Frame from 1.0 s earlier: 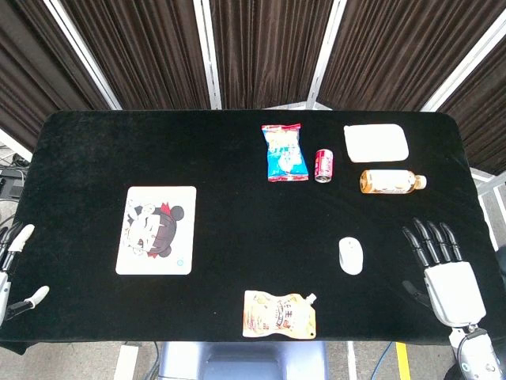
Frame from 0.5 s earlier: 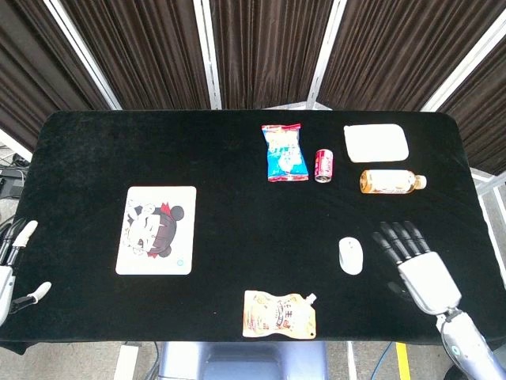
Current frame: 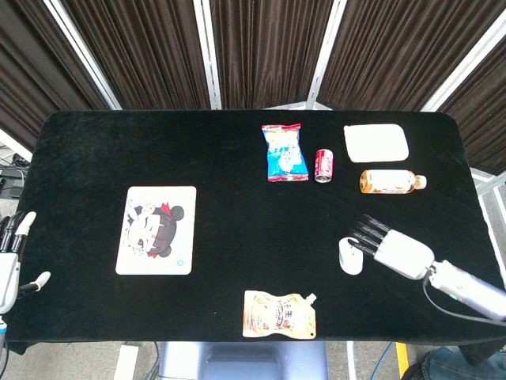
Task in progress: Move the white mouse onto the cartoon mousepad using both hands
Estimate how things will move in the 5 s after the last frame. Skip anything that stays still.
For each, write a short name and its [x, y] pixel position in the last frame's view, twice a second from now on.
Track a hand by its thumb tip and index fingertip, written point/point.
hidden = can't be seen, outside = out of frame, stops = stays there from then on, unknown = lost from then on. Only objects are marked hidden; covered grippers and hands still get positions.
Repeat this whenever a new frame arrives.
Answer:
white mouse: [351, 256] [351, 256] [349, 255] [344, 254] [317, 244] [266, 239] [248, 249] stops
left robot hand: [48, 274]/[33, 214] [44, 270]/[29, 210] [44, 269]/[29, 210] [44, 268]/[29, 210] [46, 270]/[31, 211] [43, 270]/[26, 210] [38, 268]/[19, 208] [52, 268]/[39, 206] [129, 258]/[150, 211] [231, 257]/[248, 242] [253, 260]/[277, 246]
right robot hand: [364, 262]/[349, 241] [348, 263]/[330, 255] [344, 264]/[326, 258] [343, 264]/[325, 263] [319, 258]/[303, 259] [267, 255]/[250, 257] [252, 263]/[235, 265] [263, 260]/[246, 252] [389, 252]/[371, 204] [410, 269]/[413, 213] [416, 267]/[422, 210]

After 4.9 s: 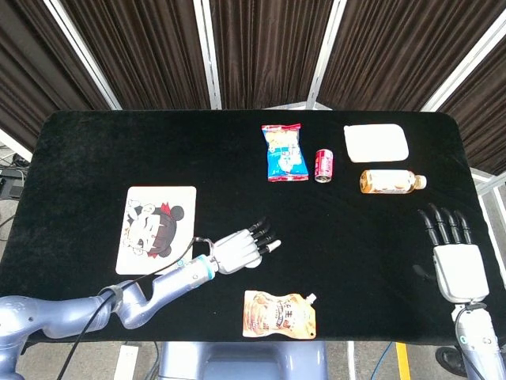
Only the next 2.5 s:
white mouse: [248, 249] [245, 250] [223, 243] [161, 236] [149, 242] [150, 244]
left robot hand: [255, 261]/[279, 243] [245, 256]/[270, 257] [223, 251]/[246, 257] [161, 249]/[181, 253] [148, 254]/[166, 260] [158, 252]/[180, 238]
right robot hand: [415, 268]/[420, 211] [421, 264]/[430, 207] [418, 265]/[424, 208] [410, 265]/[415, 209] stops

